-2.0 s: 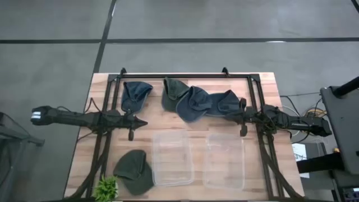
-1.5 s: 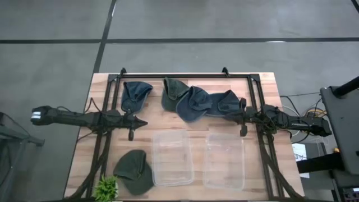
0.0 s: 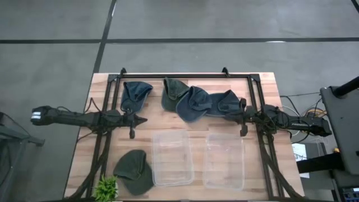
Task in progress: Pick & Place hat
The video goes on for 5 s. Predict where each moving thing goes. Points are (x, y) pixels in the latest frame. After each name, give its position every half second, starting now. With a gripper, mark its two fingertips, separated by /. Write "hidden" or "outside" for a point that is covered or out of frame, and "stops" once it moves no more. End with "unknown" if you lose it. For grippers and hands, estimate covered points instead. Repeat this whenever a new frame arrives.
robot's left gripper: (147, 120)/(147, 120) (148, 118)/(148, 118) (148, 116)/(148, 116) (147, 109)/(147, 109) (139, 93)/(142, 94) (140, 98)/(145, 101) (138, 104)/(143, 107) (137, 102)/(141, 106) (139, 103)/(144, 106) (137, 101)/(141, 105) (137, 100)/(138, 100)

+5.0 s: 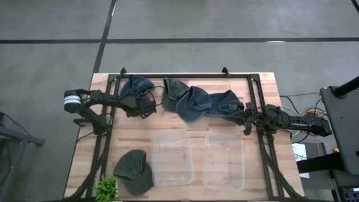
blue baseball cap: (135, 91) (146, 79) (174, 78) (194, 82) (216, 93) (225, 102) (227, 108) (230, 111) (229, 117) (227, 125) (225, 131)
robot's left gripper: (137, 100)/(138, 100) (145, 87)/(145, 87) (168, 90)/(168, 90) (182, 96)/(182, 97) (198, 110)/(197, 111) (203, 121)/(203, 121) (203, 124)/(203, 124) (204, 124)/(204, 125) (202, 120)/(202, 122) (191, 109)/(191, 116) (165, 109)/(164, 115)
robot's right gripper: (225, 117)/(225, 117) (231, 112)/(231, 112) (232, 113)/(231, 112) (235, 112)/(231, 108) (235, 115)/(230, 110) (224, 124)/(219, 116) (224, 124)/(218, 115) (221, 125)/(220, 125) (226, 123)/(226, 123) (226, 124)/(226, 124) (226, 128)/(225, 128)

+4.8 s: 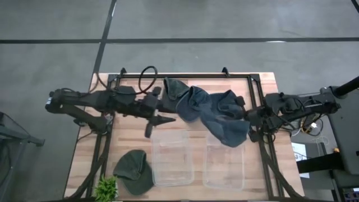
blue baseball cap: (225, 129) (225, 134) (227, 137) (227, 137) (228, 140) (224, 150) (220, 151) (216, 152) (215, 154) (215, 156) (215, 157)
clear plastic bin: (224, 161) (224, 161) (224, 161) (224, 161) (224, 161) (223, 161) (221, 158) (220, 155) stops
robot's left gripper: (176, 112)/(175, 118) (149, 109)/(148, 115) (143, 116)/(143, 122) (145, 120)/(145, 125) stops
robot's right gripper: (225, 127)/(225, 127) (226, 131)/(226, 131) (226, 132)/(226, 131) (227, 132)/(226, 132) (227, 133)/(227, 133) (233, 147)/(233, 147) (234, 142)/(233, 142) (230, 144)/(229, 143) (229, 144)/(227, 140) (234, 146)/(232, 139) (233, 146)/(232, 138)

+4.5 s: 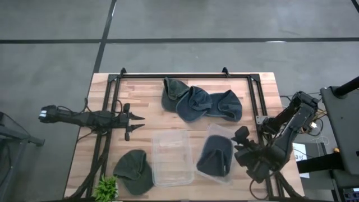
robot's right gripper: (234, 146)/(232, 139) (233, 146)/(232, 138) (233, 147)/(231, 138) (233, 148)/(231, 139) (232, 148)/(230, 140) (232, 149)/(230, 140) (232, 149)/(230, 140) (224, 152)/(222, 145) (219, 149)/(218, 139) (199, 154)/(200, 143) (194, 144)/(195, 134)

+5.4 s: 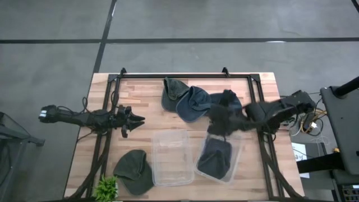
blue baseball cap: (215, 158) (215, 158) (215, 158) (215, 158) (215, 167) (215, 168) (215, 168) (214, 166) stops
clear plastic bin: (219, 154) (219, 154) (219, 154) (219, 154) (219, 164) (219, 164) (219, 164) (218, 162) stops
robot's right gripper: (206, 111)/(210, 103) (217, 102)/(219, 94) (220, 108)/(221, 101) (220, 116)/(221, 109) (219, 116)/(220, 109) (220, 110)/(220, 103) (219, 95)/(221, 89) (218, 95)/(219, 90) (220, 92)/(222, 87) (222, 94)/(224, 90) (224, 97)/(225, 93)

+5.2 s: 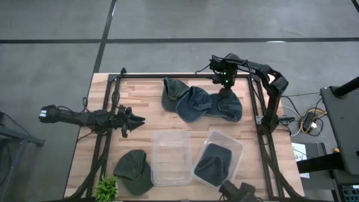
blue baseball cap: (223, 105) (223, 105) (223, 105) (223, 105) (223, 105) (225, 104) (228, 99) (227, 91) (220, 85) (205, 86) (199, 88)
robot's left gripper: (145, 121)/(145, 124) (145, 121)/(145, 124) (145, 121)/(145, 124) (145, 121)/(145, 124) (145, 121)/(145, 124) (145, 120)/(145, 124) (145, 120)/(145, 124) (145, 116)/(145, 119) (141, 106)/(141, 109) (143, 100)/(144, 104) (161, 98)/(163, 103)
robot's right gripper: (226, 94)/(228, 89) (231, 91)/(233, 86) (232, 94)/(234, 89) (230, 94)/(230, 89) (231, 96)/(231, 90) (230, 92)/(230, 92) (234, 84)/(234, 84) (239, 74)/(239, 74) (232, 68)/(232, 68) (215, 70)/(215, 70) (202, 72)/(202, 72)

